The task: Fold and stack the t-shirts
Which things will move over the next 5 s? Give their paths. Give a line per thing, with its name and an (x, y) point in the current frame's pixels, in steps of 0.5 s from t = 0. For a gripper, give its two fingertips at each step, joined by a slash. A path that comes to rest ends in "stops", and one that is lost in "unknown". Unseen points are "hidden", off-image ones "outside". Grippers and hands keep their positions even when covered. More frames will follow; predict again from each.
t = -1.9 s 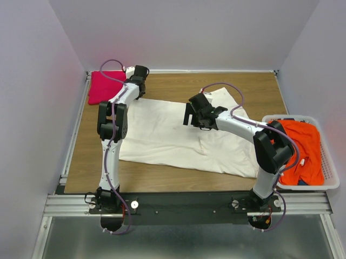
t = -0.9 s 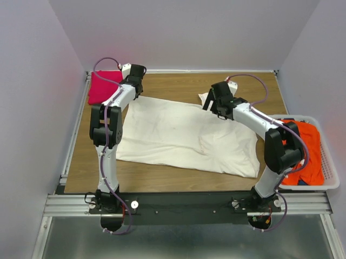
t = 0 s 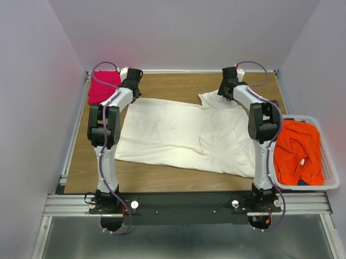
white t-shirt: (191, 134) (189, 133) (187, 129) (186, 128) (185, 131) (185, 134) (186, 136) stops
robot's left gripper: (131, 96)/(131, 96) (129, 97)/(129, 97) (123, 93)/(123, 93) (125, 93)/(125, 93) (123, 99)/(123, 99) (121, 107)/(121, 107) (119, 113)/(119, 113) (120, 122)/(120, 122) (120, 122)/(120, 122) (117, 127)/(123, 121) (129, 115)/(133, 112)
robot's right gripper: (223, 94)/(234, 97) (228, 96)/(229, 97) (227, 88)/(227, 88) (231, 87)/(232, 87) (236, 100)/(237, 100) (238, 112)/(238, 112) (238, 120)/(238, 120) (239, 126)/(239, 127) (238, 132)/(239, 133) (232, 129)/(242, 135) (228, 117)/(237, 122)

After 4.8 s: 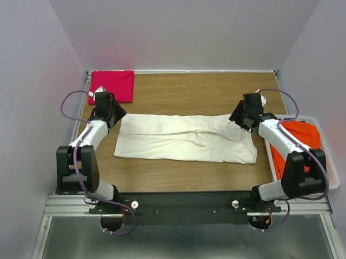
robot's left gripper: (120, 115)/(125, 111) (132, 119)/(134, 116) (124, 119)/(126, 117) (123, 119)/(125, 117) (126, 100)/(129, 98) (132, 94)/(136, 93) (132, 98)/(136, 97) (133, 98)/(137, 97) (134, 98)/(138, 97) stops
robot's right gripper: (231, 118)/(240, 124) (229, 117)/(236, 121) (230, 117)/(237, 121) (226, 110)/(235, 115) (219, 106)/(229, 110) (202, 110)/(211, 111) (207, 113)/(209, 113) (209, 117)/(209, 117) (207, 126)/(207, 126) (206, 132)/(207, 132) (203, 131)/(203, 132)

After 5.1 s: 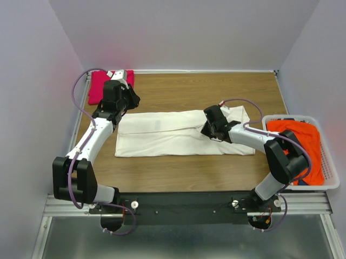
robot's left gripper: (136, 99)/(140, 98) (137, 99)/(141, 99) (138, 100)/(142, 99) (139, 100)/(143, 100) (140, 101)/(144, 100) (140, 101)/(145, 100) (141, 101)/(145, 101) (142, 102)/(146, 102) (143, 103)/(147, 102) (143, 103)/(147, 102) (146, 108)/(149, 107)
robot's right gripper: (202, 131)/(203, 131) (201, 131)/(202, 131) (199, 129)/(200, 129) (199, 126)/(207, 130) (225, 119)/(232, 123) (226, 122)/(227, 123) (227, 128)/(228, 128) (227, 138)/(229, 138) (229, 134)/(232, 136) (230, 126)/(233, 128) (224, 144)/(227, 146)

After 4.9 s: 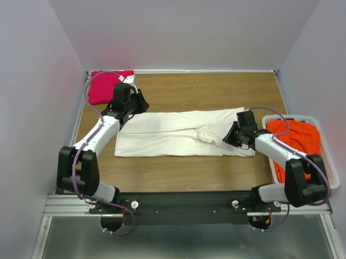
white t-shirt: (186, 134) (185, 128) (179, 121) (187, 130) (189, 130) (189, 130) (191, 129) stops
robot's left gripper: (145, 106)/(149, 105) (152, 135)/(155, 135) (165, 145)/(168, 145) (201, 152)/(204, 153) (206, 138)/(210, 140) (176, 137)/(180, 137) (178, 151)/(181, 151) (183, 150)/(186, 151) (181, 139)/(184, 140) stops
robot's right gripper: (224, 140)/(227, 142) (225, 137)/(228, 139) (218, 106)/(220, 108) (210, 94)/(213, 95) (205, 92)/(213, 93) (205, 90)/(214, 92) (199, 100)/(203, 101) (196, 96)/(203, 96) (202, 98)/(208, 99) (205, 106)/(207, 107) (214, 89)/(220, 92)

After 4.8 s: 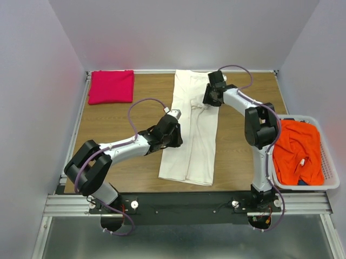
robot's left gripper: (179, 142)/(183, 142) (175, 137)/(178, 137) (162, 119)/(166, 119) (156, 118)/(160, 118) (154, 117)/(158, 117) (153, 119)/(157, 119) stops
robot's right gripper: (205, 102)/(212, 104) (217, 83)/(222, 86) (213, 83)/(218, 86) (213, 87)/(217, 89) stops

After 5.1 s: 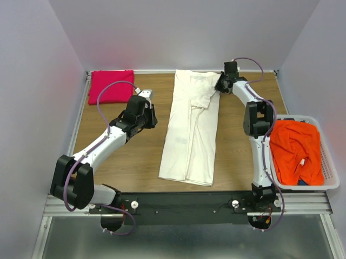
robot's right gripper: (215, 88)/(215, 88) (216, 82)/(216, 82) (218, 82)/(218, 82) (219, 83)/(219, 83) (220, 88)/(222, 89) (218, 99)/(224, 102) (213, 100)/(218, 103) (207, 102)/(212, 105) (206, 105)/(211, 108) (205, 107)/(207, 108) (205, 105)/(205, 105)

